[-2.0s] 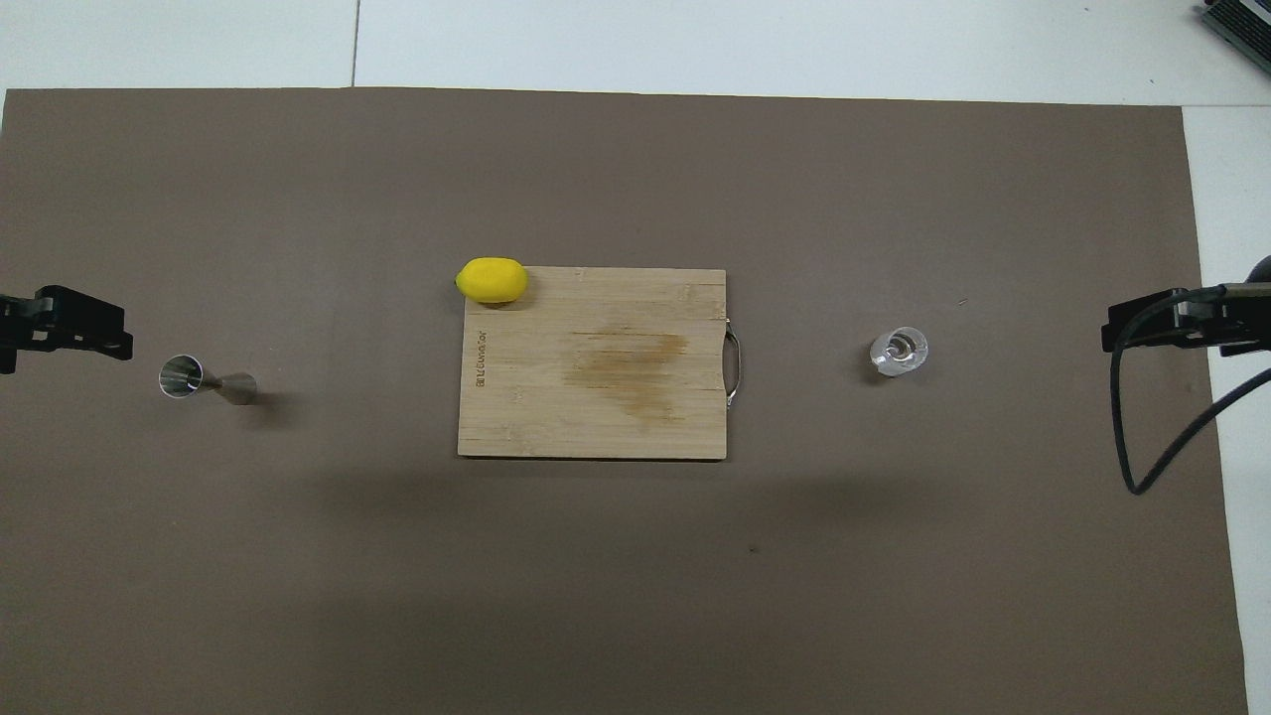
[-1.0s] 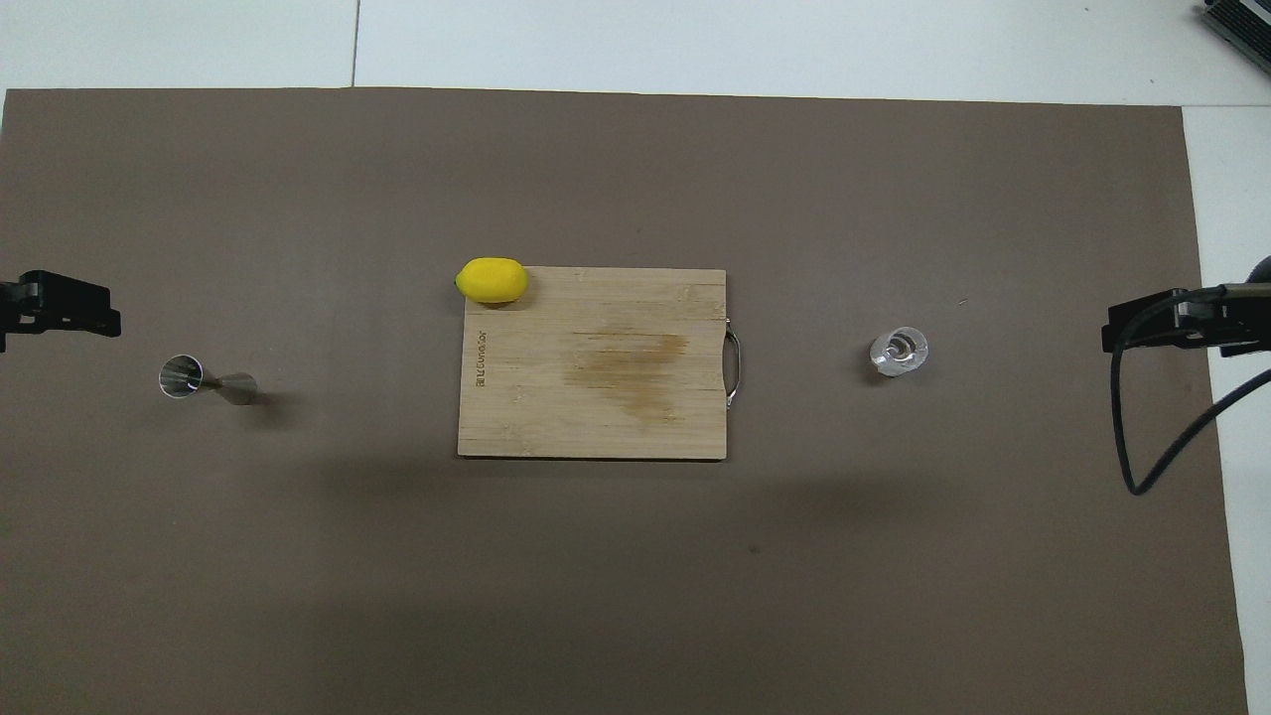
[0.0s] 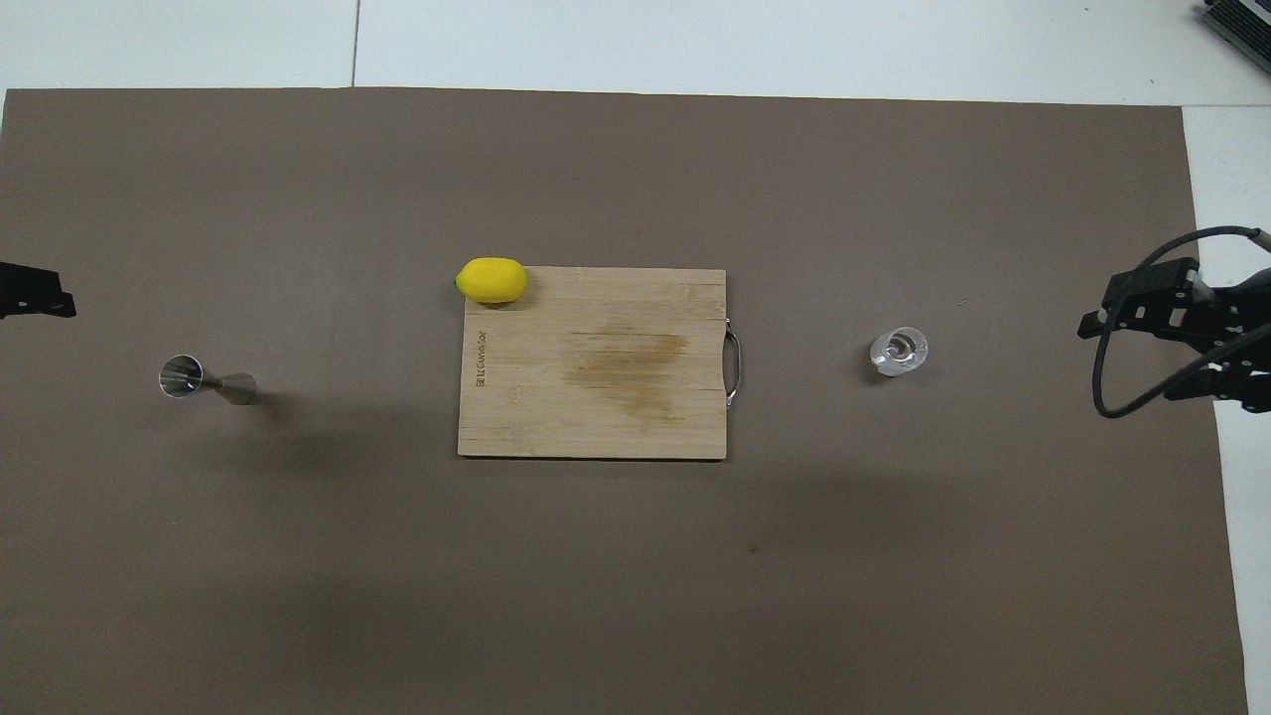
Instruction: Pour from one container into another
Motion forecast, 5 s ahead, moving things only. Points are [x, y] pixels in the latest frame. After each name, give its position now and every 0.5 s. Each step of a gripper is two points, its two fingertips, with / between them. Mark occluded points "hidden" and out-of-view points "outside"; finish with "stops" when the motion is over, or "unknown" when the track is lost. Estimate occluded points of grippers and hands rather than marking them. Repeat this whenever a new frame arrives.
robot's left gripper: [58, 306]/outside [98, 286]/[0, 307] [170, 325]/[86, 347] [135, 349]/[89, 343] [112, 353]/[107, 324] [60, 333]/[70, 274] [105, 367]/[120, 300] [130, 388]/[157, 320] [150, 408]/[169, 327] [156, 423]/[177, 342] [135, 418]/[145, 339]
robot's right gripper: [1168, 382]/[1085, 328] [1125, 388]/[1070, 316] [1091, 366]/[1055, 290] [1030, 374]/[1012, 291] [991, 358]/[986, 282] [957, 371]/[956, 302] [935, 376]/[938, 308] [914, 381]/[919, 314] [900, 386]/[906, 320] [892, 385]/[897, 319] [891, 378]/[896, 311]

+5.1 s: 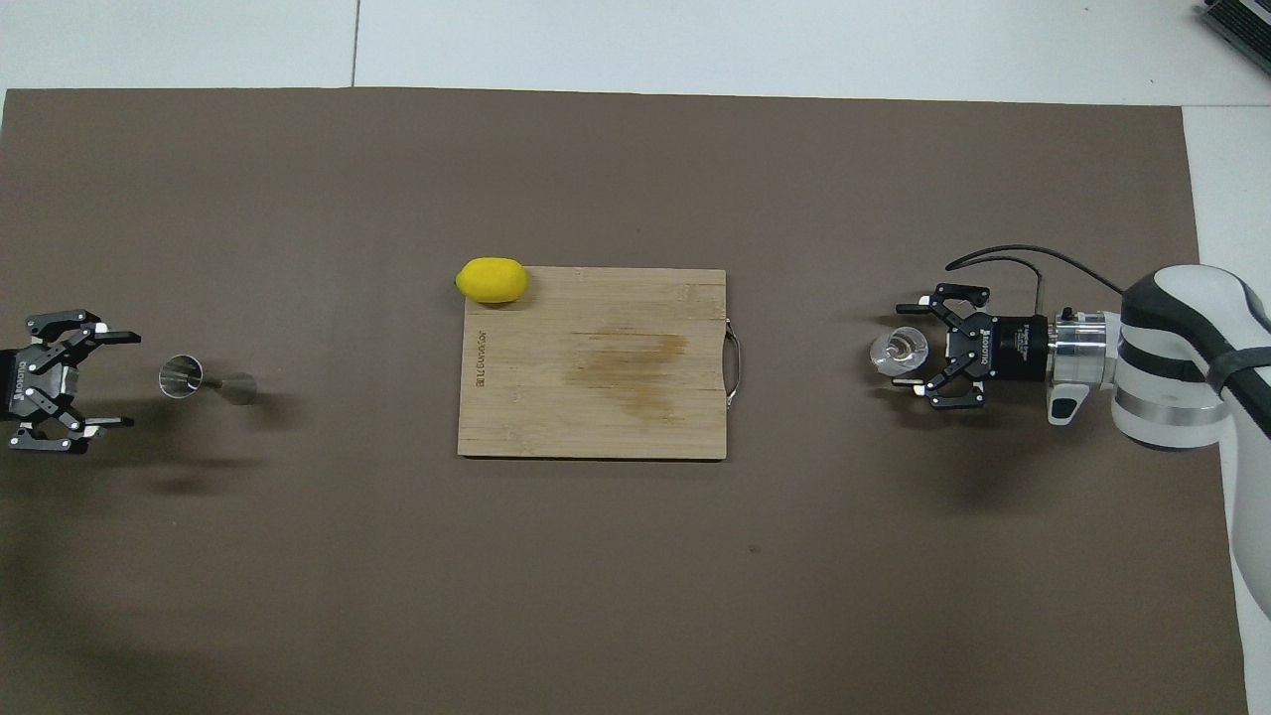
metal jigger: [207, 381] [207, 381] [207, 381] [207, 381] [207, 381] [207, 381] [208, 379] [219, 376] [265, 366] [369, 344] [429, 351]
small clear glass: [898, 352] [898, 352] [898, 352] [898, 352] [898, 352] [898, 351] [897, 347] [895, 342] [896, 338] [906, 322] [920, 305]
robot's left gripper: [125, 418]/[132, 341] [143, 429]/[147, 357] [174, 421]/[178, 349] [195, 412]/[201, 338] [185, 411]/[192, 336] [188, 402]/[194, 342] [192, 391]/[195, 350] [204, 387]/[210, 346] [285, 365]/[293, 324] [397, 351]/[405, 311] [425, 358]/[430, 317]
robot's right gripper: [889, 378]/[894, 311] [891, 374]/[895, 309] [886, 376]/[889, 311] [886, 375]/[889, 314] [888, 372]/[890, 314] [885, 368]/[887, 317] [884, 366]/[885, 319] [880, 360]/[881, 325] [880, 359]/[880, 324] [894, 337]/[894, 299] [902, 328]/[903, 287]

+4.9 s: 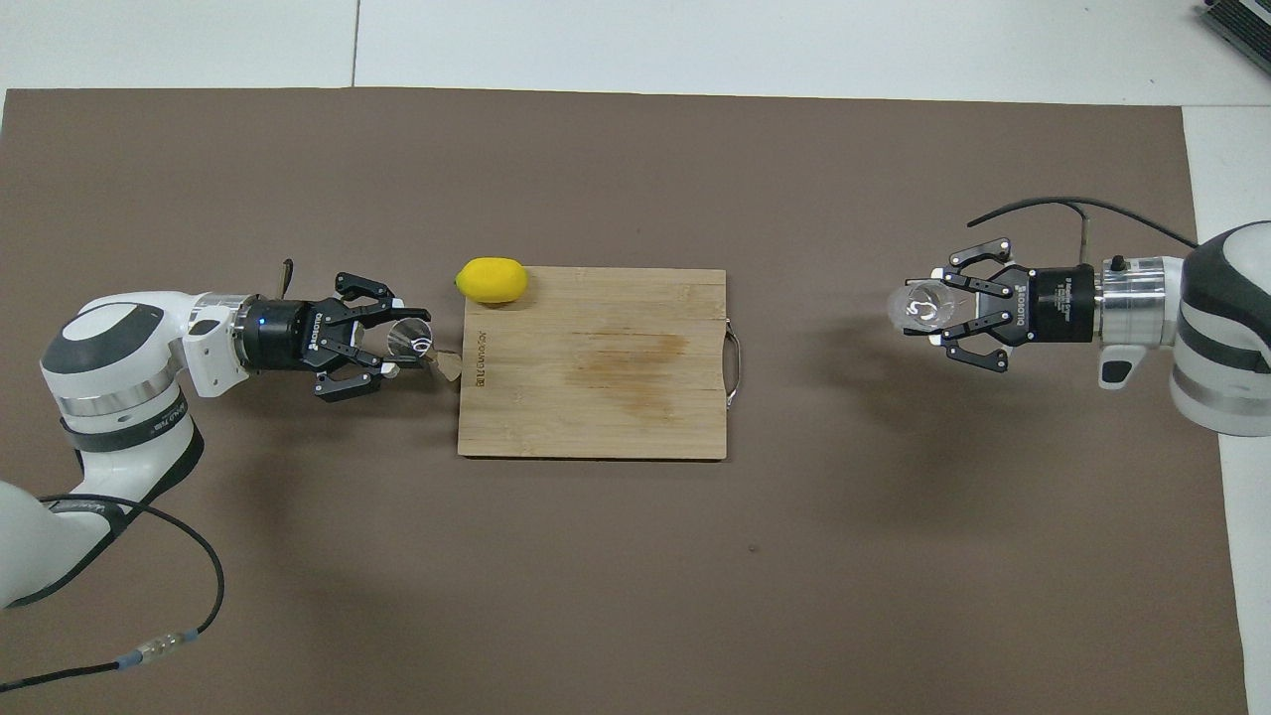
metal jigger: [421, 350] [473, 354] [528, 351] [580, 346] [620, 351] stops
small clear glass: [919, 306] [922, 303] [921, 302] [907, 300] [904, 300] [879, 305] [840, 313] [794, 324] [763, 330] [734, 327] [706, 323]
robot's left gripper: [420, 357]/[426, 316] [472, 364]/[475, 323] [546, 351]/[543, 310] [597, 350]/[590, 308] [636, 359]/[628, 317] [646, 361]/[637, 320] [638, 375]/[622, 304] [607, 376]/[589, 304] [517, 386]/[505, 310] [370, 432]/[370, 352] [210, 457]/[227, 376]
robot's right gripper: [902, 328]/[903, 287] [904, 326]/[906, 284] [907, 324]/[908, 282] [887, 324]/[887, 281] [888, 324]/[888, 281] [857, 332]/[855, 288] [814, 339]/[809, 295] [783, 351]/[775, 307] [751, 352]/[743, 308] [713, 351]/[706, 307] [697, 355]/[690, 312]

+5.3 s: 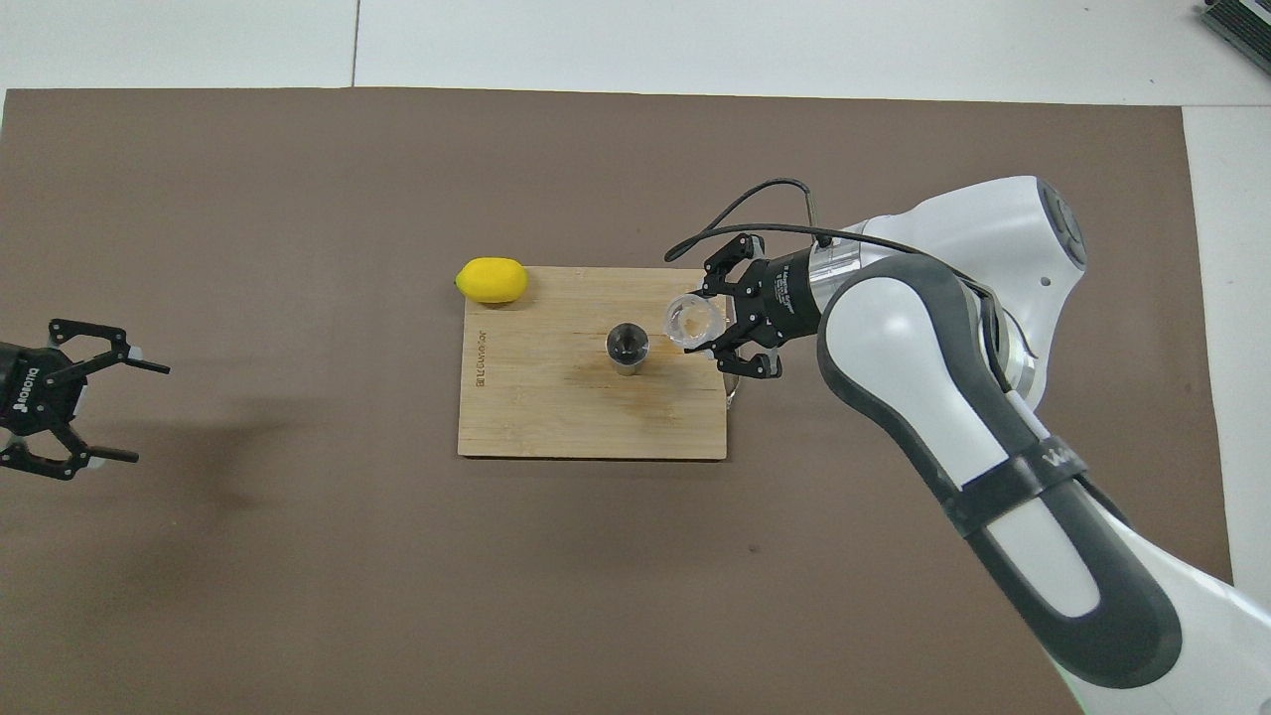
small clear glass: [691, 322] [677, 319] [671, 317] [665, 314] [659, 322] [662, 332] [660, 339] [658, 337] [654, 335] [651, 330] [650, 324]
robot's left gripper: [135, 453]/[164, 372] [95, 432]/[137, 349] [77, 438]/[114, 346] [97, 431]/[106, 334] [84, 415]/[31, 344] [79, 370]/[3, 315] [74, 362]/outside [68, 363]/outside [85, 359]/outside [73, 356]/outside [62, 349]/outside

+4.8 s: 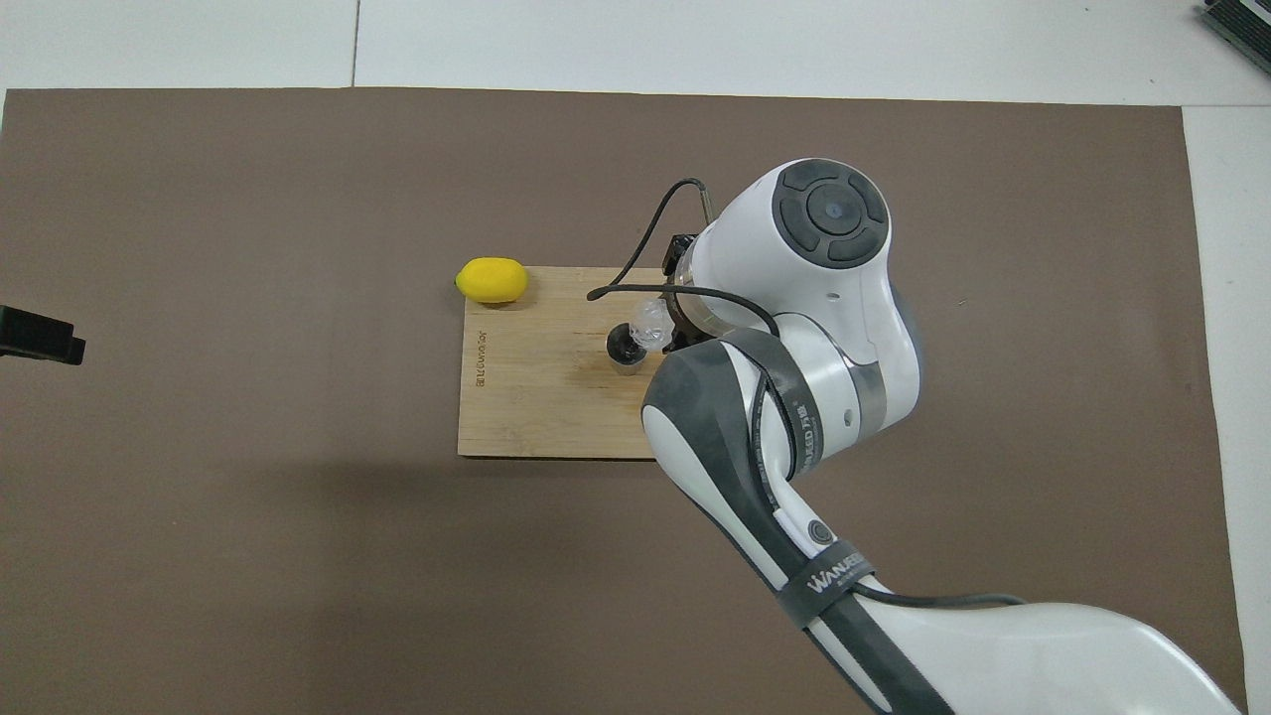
small clear glass: [651, 324] [647, 324] [644, 328] [649, 328] [647, 330] [643, 332] [642, 327] [660, 305] [695, 268] [771, 241] [853, 253]
robot's left gripper: [68, 351]/outside [61, 348]/outside [62, 337]/outside [69, 333]/outside [138, 324]/[28, 327] stops
robot's right gripper: [671, 344]/[666, 302] [667, 343]/[662, 301] [666, 345]/[661, 303] [672, 342]/[667, 300] [672, 344]/[666, 301] [669, 344]/[663, 302] [660, 345]/[656, 303] [667, 332]/[662, 290] [704, 287]/[704, 244] [795, 257]/[797, 214] [841, 294]/[840, 252]

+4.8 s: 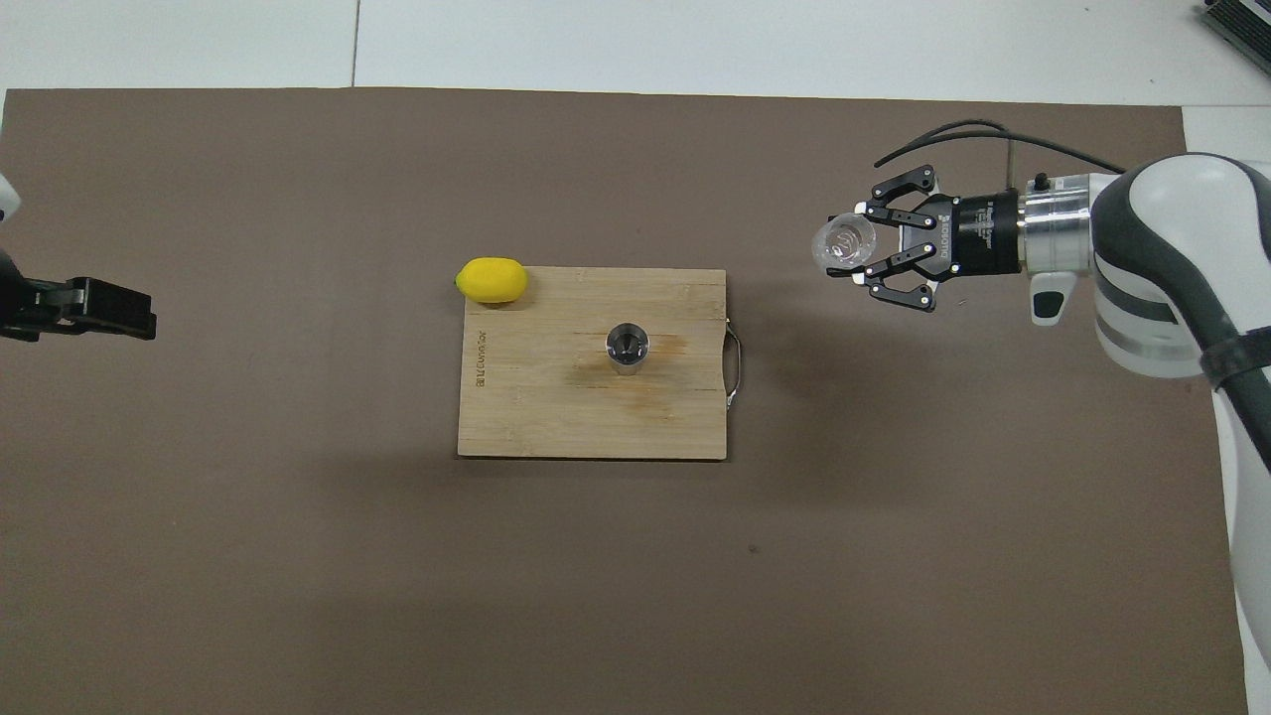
small clear glass: [844, 242] [865, 267] [882, 287] [890, 304] stops
robot's right gripper: [827, 270]/[828, 226] [854, 304]/[852, 264] [879, 308]/[881, 270] [875, 324]/[876, 288] [867, 327]/[870, 291] [866, 328]/[869, 293] [866, 330]/[869, 294] [867, 329]/[869, 294] [867, 329]/[869, 293] [869, 330]/[871, 292] [878, 343]/[882, 281]

